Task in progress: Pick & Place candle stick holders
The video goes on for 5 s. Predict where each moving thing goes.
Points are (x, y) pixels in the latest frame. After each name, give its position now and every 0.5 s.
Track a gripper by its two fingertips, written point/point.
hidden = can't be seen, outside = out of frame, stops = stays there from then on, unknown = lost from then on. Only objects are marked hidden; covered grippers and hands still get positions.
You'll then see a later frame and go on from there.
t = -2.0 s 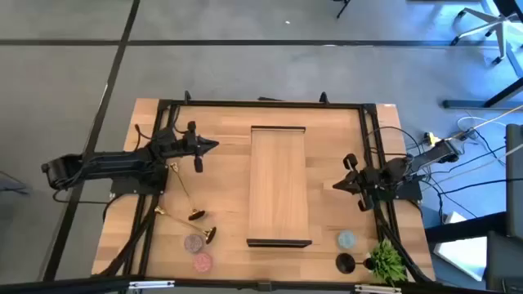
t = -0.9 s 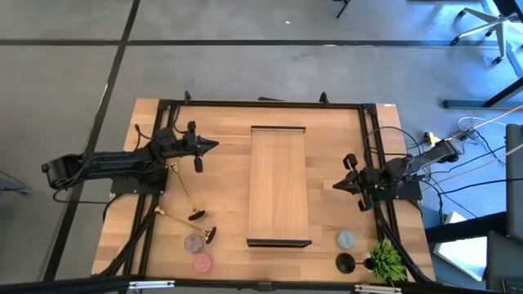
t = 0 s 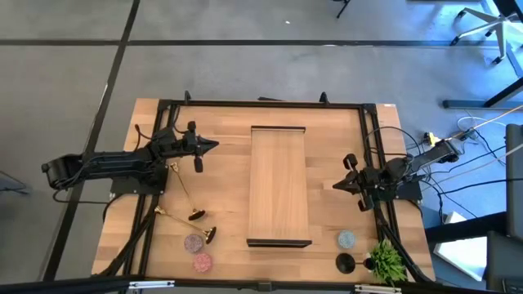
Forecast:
robot's left gripper: (219, 143)/(219, 143) (219, 143)/(219, 143) (219, 143)/(219, 143) (219, 143)/(219, 143) (219, 143)/(219, 143) (219, 143)/(219, 143) (219, 143)/(219, 143) (219, 143)/(219, 143) (219, 143)/(219, 143) (218, 135)/(218, 135) (214, 120)/(214, 120)
robot's right gripper: (333, 187)/(333, 187) (332, 180)/(332, 180) (353, 157)/(353, 157) (374, 145)/(374, 145) (384, 140)/(384, 140) (349, 181)/(348, 181) (355, 217)/(356, 217) (371, 242)/(379, 240) (363, 250)/(376, 245) (354, 252)/(365, 247) (354, 256)/(365, 251)

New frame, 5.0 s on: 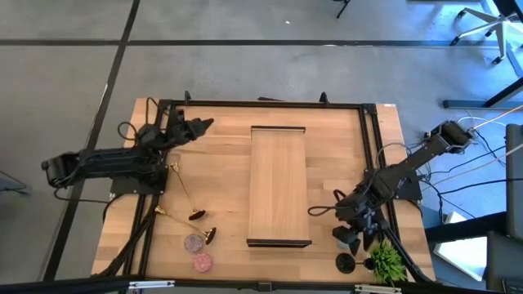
black candlestick holder: (355, 263) (355, 263) (355, 263) (355, 263) (353, 266) (346, 274) (323, 220) (301, 152) (291, 140) (286, 141) (284, 141)
robot's left gripper: (214, 120)/(214, 120) (216, 130)/(216, 131) (216, 132)/(216, 132) (218, 133)/(218, 133) (220, 134)/(220, 134) (224, 135)/(224, 135) (225, 136)/(225, 136) (226, 131)/(226, 131) (262, 136)/(262, 137) (275, 138)/(275, 147) (279, 133)/(279, 141)
robot's right gripper: (354, 256)/(365, 251) (356, 263)/(368, 259) (351, 272)/(362, 267) (355, 269)/(360, 266) (357, 266)/(358, 265) (356, 274)/(357, 273) (328, 229)/(329, 228) (302, 150)/(303, 149) (289, 143)/(290, 143) (286, 146)/(288, 145) (283, 146)/(284, 145)

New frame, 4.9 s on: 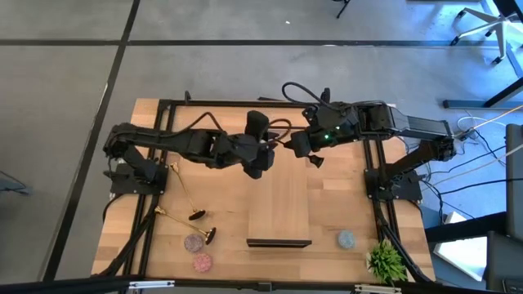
black candlestick holder: (284, 141) (281, 141) (280, 153) (274, 143) (263, 143) (260, 157) (265, 169) (267, 170) (266, 172) (267, 174) (267, 176)
robot's left gripper: (279, 134)/(277, 142) (279, 135)/(279, 137) (275, 154)/(275, 155) (275, 151)/(275, 152) (267, 143)/(267, 144) (264, 161)/(263, 161) (271, 170)/(271, 171) (272, 168)/(272, 169) (270, 174)/(270, 175) (271, 176)/(270, 177) (273, 178)/(273, 179)
robot's right gripper: (284, 146)/(285, 145) (282, 144)/(283, 144) (277, 128)/(278, 127) (286, 92)/(290, 88) (327, 87)/(334, 78) (332, 154)/(331, 138) (333, 163)/(342, 148) (319, 157)/(330, 146) (312, 163)/(322, 150) (308, 159)/(319, 146) (308, 157)/(318, 144)

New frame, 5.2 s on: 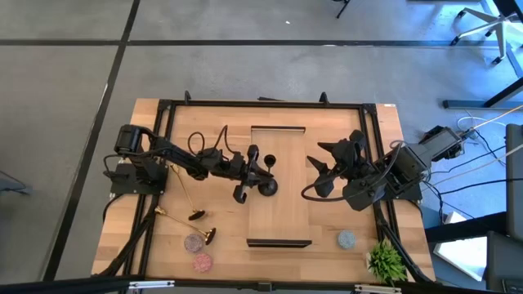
black candlestick holder: (268, 177) (268, 176) (268, 176) (268, 175) (269, 174) (269, 175) (268, 180) (267, 185) stops
robot's left gripper: (273, 177)/(273, 180) (273, 175)/(273, 177) (274, 176)/(273, 178) (273, 179)/(273, 181) (273, 179)/(273, 181) (274, 174)/(273, 176) (273, 182)/(272, 184) (274, 180)/(272, 186) (274, 182)/(270, 192) (266, 177)/(260, 189) (251, 186)/(248, 193)
robot's right gripper: (308, 157)/(318, 144) (308, 156)/(319, 144) (308, 158)/(318, 145) (305, 162)/(315, 149) (304, 163)/(314, 150) stops

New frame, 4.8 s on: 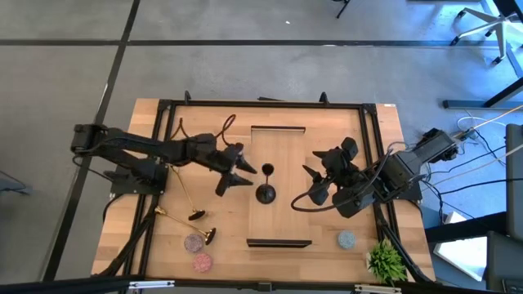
black candlestick holder: (266, 186) (266, 188) (266, 188) (266, 188) (266, 188) (267, 186) (267, 179) (267, 176) stops
robot's left gripper: (256, 175)/(252, 185) (254, 198)/(248, 206) (251, 207)/(246, 214) (250, 207)/(250, 207) (267, 200)/(267, 200) (267, 194)/(267, 194) (267, 188)/(267, 188) (267, 185)/(267, 185) (248, 174)/(248, 174) (245, 176)/(245, 176) (245, 192)/(245, 192)
robot's right gripper: (304, 166)/(313, 153) (303, 166)/(313, 153) (303, 166)/(313, 153) (303, 166)/(313, 153) (303, 164)/(313, 152) (303, 164)/(313, 152) (303, 164)/(313, 152) (303, 164)/(313, 152) (301, 164)/(311, 152) (295, 199)/(299, 184) (292, 211)/(297, 199)

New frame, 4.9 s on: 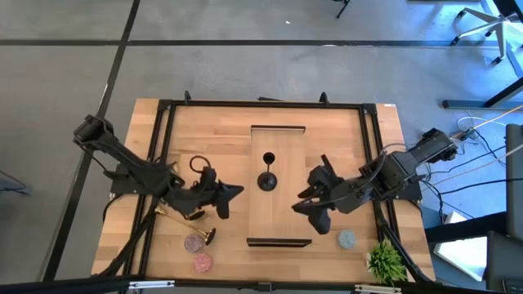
robot's left gripper: (244, 189)/(244, 189) (243, 200)/(243, 200) (235, 224)/(235, 224) (230, 226)/(230, 226) (229, 228)/(229, 228) (228, 226)/(228, 226) (227, 225)/(227, 225) (232, 214)/(232, 214) stops
robot's right gripper: (294, 210)/(299, 197) (274, 198)/(275, 190) (288, 258)/(282, 246) (330, 287)/(340, 277) (328, 272)/(338, 262) (334, 258)/(352, 243) (340, 255)/(354, 238) (343, 250)/(354, 231) (340, 251)/(349, 231) (340, 251)/(348, 231) (345, 251)/(352, 236)

